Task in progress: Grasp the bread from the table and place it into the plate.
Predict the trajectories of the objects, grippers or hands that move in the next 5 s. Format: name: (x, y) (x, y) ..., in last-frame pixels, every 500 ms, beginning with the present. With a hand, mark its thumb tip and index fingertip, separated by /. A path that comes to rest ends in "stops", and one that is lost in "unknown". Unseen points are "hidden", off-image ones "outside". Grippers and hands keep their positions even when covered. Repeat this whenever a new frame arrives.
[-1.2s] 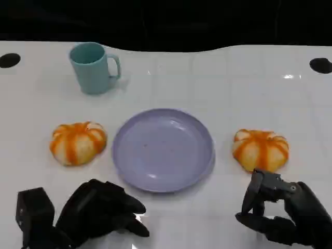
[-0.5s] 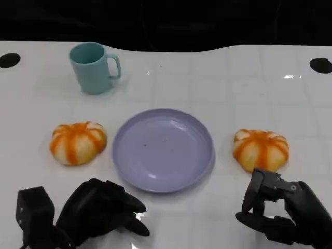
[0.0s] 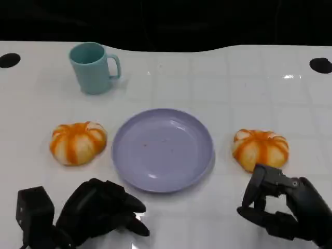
orange-striped bread roll: (260, 151) (260, 151) (260, 151) (260, 151) (260, 151) (259, 149) (256, 144) (246, 134) (219, 124) (189, 134) (173, 151)
left robot hand: (148, 234)/(145, 210) (149, 234)/(146, 210) (149, 233)/(146, 210) (150, 234)/(146, 210) (151, 236)/(147, 212) (151, 238)/(147, 214) (151, 238)/(148, 214) stops
right robot hand: (238, 210)/(244, 206) (247, 198)/(235, 162) (257, 188)/(241, 136) (261, 182)/(244, 125) (255, 181)/(240, 128) (248, 175)/(237, 131) (243, 167)/(235, 133) (234, 159)/(226, 129) (209, 149)/(199, 119) (182, 157)/(169, 128) (171, 166)/(155, 132)

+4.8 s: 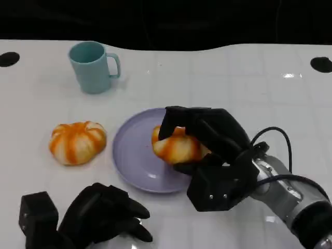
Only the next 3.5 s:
orange-striped bread roll: (180, 145) (163, 161) (161, 163) stops
right robot hand: (174, 167)/(160, 139) (167, 165)/(148, 122) (186, 175)/(170, 128) (208, 185)/(196, 142) (236, 201)/(235, 187) (247, 210)/(252, 206) (245, 210)/(252, 210) (244, 214)/(251, 213)

